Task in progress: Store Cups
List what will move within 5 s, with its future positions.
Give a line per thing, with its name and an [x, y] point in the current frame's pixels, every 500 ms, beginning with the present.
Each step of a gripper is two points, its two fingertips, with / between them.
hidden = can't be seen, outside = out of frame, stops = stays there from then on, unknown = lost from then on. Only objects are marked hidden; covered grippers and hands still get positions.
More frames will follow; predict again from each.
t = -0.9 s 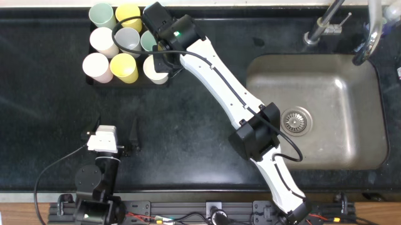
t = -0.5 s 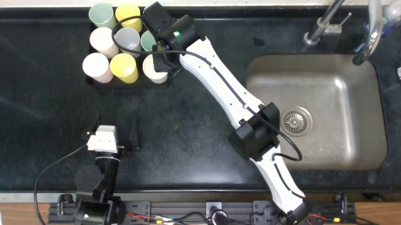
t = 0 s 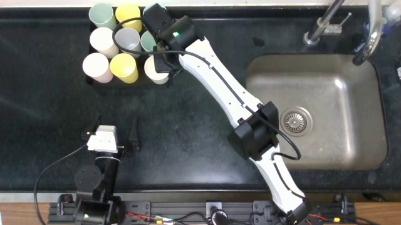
robot's right gripper: [174, 67]/[174, 67] [175, 68]/[175, 68] [174, 69]/[175, 69] [169, 70]/[179, 68] [171, 72]/[183, 71] [201, 47]/[226, 46] [272, 33]/[300, 40] [288, 88]/[320, 100] [290, 112]/[320, 126] [290, 120]/[320, 134] [292, 118]/[321, 131]

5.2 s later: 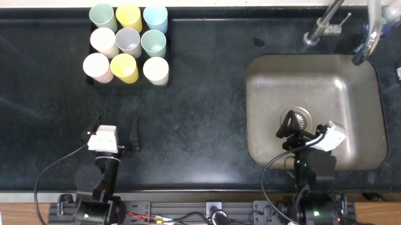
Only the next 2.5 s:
robot's right gripper: [292, 113]/[321, 126] [304, 103]/[333, 111] [299, 107]/[327, 117] [297, 109]/[325, 119] [296, 109]/[327, 118] [278, 114]/[315, 113]

